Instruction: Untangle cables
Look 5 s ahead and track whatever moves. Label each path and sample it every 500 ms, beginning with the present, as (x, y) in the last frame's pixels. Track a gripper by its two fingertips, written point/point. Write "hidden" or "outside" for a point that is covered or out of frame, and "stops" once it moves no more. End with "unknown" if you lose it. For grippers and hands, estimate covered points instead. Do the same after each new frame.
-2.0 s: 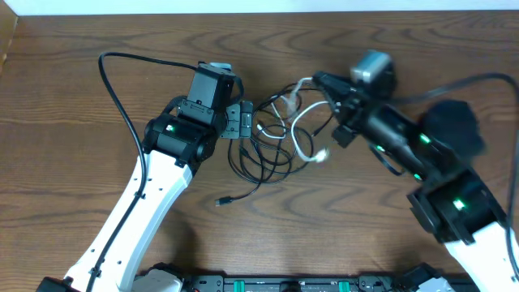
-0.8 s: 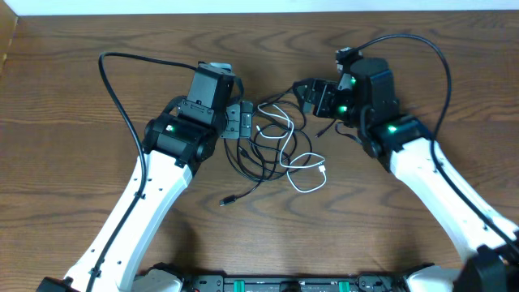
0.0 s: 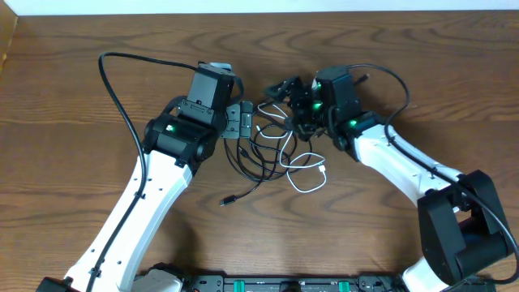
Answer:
white cable: (294, 150) (294, 150) (294, 150) (294, 150) (294, 150) (294, 150) (294, 150) (292, 135) (294, 109) (307, 81) (326, 28)
short black USB cable: (275, 142) (275, 142) (275, 142) (275, 142) (275, 142) (275, 142) (275, 142) (275, 142) (276, 139) (281, 132) (294, 118)
long black cable: (274, 135) (274, 135) (274, 135) (274, 135) (274, 135) (274, 135) (274, 135) (274, 135) (276, 132) (283, 124) (294, 112)
robot's right gripper: (266, 91)/(282, 120) (271, 99)/(285, 133) (277, 95)/(289, 126) (269, 96)/(281, 125) (272, 96)/(283, 122) (277, 97)/(285, 119) (281, 109)/(285, 118) (273, 84)/(273, 84) (290, 32)/(290, 32) (316, 0)/(316, 0) outside

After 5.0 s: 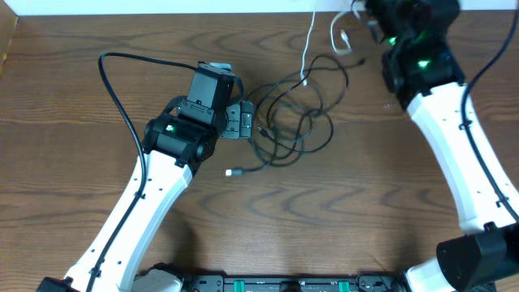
white cable: (326, 28) (361, 27) (353, 30) (370, 37) (424, 31) hidden hidden hidden hidden (513, 111) (513, 111)
short black USB cable: (294, 118) (312, 85) (321, 90) stops
long black cable: (294, 112) (309, 99) (317, 101) stops

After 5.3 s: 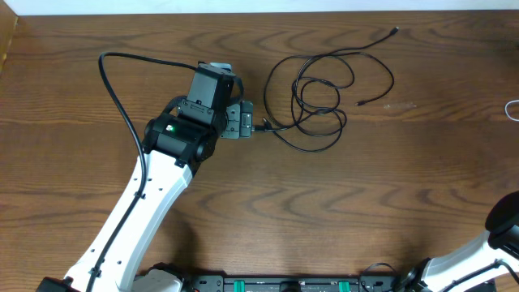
short black USB cable: (321, 90) (321, 90) (321, 90) (321, 90) (321, 90) (321, 90) (321, 90) (321, 90) (319, 89) (313, 78) (322, 58)
long black cable: (317, 101) (317, 101) (317, 101) (317, 101) (317, 101) (317, 101) (317, 101) (317, 101) (316, 100) (310, 95) (304, 87)
robot's right gripper: outside (428, 49)/(452, 78) (345, 67)/(380, 84) (318, 69)/(355, 80) (307, 60)/(345, 71) (289, 56)/(320, 73) (294, 48)/(321, 70) (293, 54)/(309, 71) (303, 63)/(303, 63) (296, 49)/(296, 49) outside

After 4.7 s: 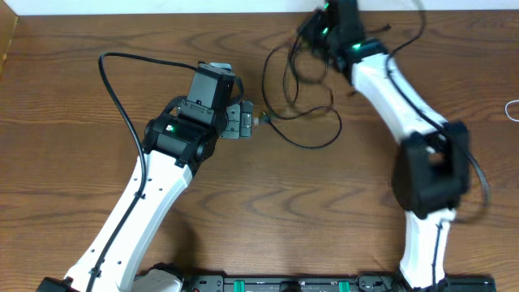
short black USB cable: (310, 71) (331, 49) (331, 67) (333, 77) (328, 87) (316, 102) (305, 111) (294, 117) (290, 119) (292, 117) (293, 112)
long black cable: (307, 92) (302, 84) (312, 92) (313, 96) (311, 100) (306, 108) (296, 119) (285, 130) (281, 135) (280, 135) (277, 139)
robot's left gripper: (202, 106)/(245, 110) (202, 106)/(245, 110) (202, 106)/(245, 110) (202, 106)/(245, 110) (251, 115)/(288, 123) (257, 107)/(289, 113) (262, 102)/(285, 107) (254, 105)/(280, 103) (247, 106)/(276, 98) (251, 108)/(275, 101) (280, 119)/(281, 119)
robot's right gripper: (304, 21)/(304, 21) outside outside (346, 6)/(346, 6) (327, 21)/(327, 21) (310, 52)/(310, 52) (296, 60)/(296, 60) (278, 73)/(278, 73) (273, 75)/(273, 75) stops

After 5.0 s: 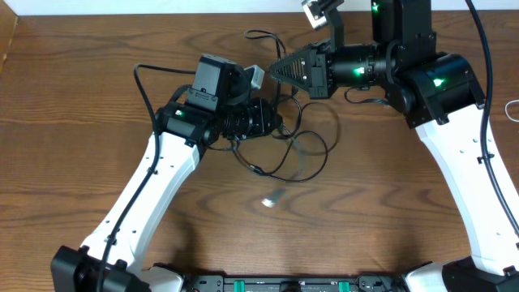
short black USB cable: (293, 112) (246, 110) (232, 106) (264, 96) (405, 65) (427, 112) (422, 109) hidden hidden hidden (508, 222)
long black cable: (277, 139) (250, 141) (214, 147) (198, 149) (174, 152) (174, 156) (178, 156) (176, 156) (173, 156) stops
robot's left gripper: (280, 119)/(281, 119) (218, 127)/(220, 127) (141, 139)/(142, 138) (123, 143)/(124, 142) (87, 149)/(88, 148) (105, 143)/(106, 142) (124, 141)/(132, 133) (162, 139)/(195, 122) (164, 139)/(200, 121) stops
robot's right gripper: (272, 72)/(272, 72) (273, 70)/(273, 70) (312, 33)/(312, 33) (393, 4)/(393, 4) (464, 8)/(464, 8) (450, 9)/(450, 9) (448, 12)/(448, 12) (482, 44)/(482, 44) outside outside outside

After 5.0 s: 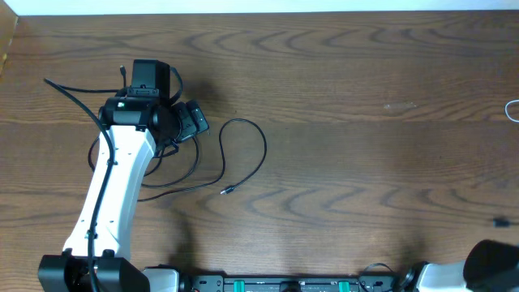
short black USB cable: (508, 222) hidden (486, 85) (487, 97) (490, 112) (491, 122) stops
robot's left gripper: (164, 139)/(200, 121) (164, 139)/(200, 121) (164, 139)/(200, 121) (164, 139)/(200, 121) (164, 139)/(200, 121) (164, 139)/(200, 121) (164, 139)/(200, 121) (145, 139)/(184, 122) (98, 154)/(134, 130) (68, 172)/(101, 142) (59, 179)/(90, 147)
robot's right gripper: outside outside outside (516, 46)/outside (417, 43)/(452, 55) (306, 80)/(340, 78) (254, 112)/(291, 105) (226, 136)/(265, 127) (222, 141)/(261, 133) (215, 170)/(246, 147) (198, 209)/(198, 170)

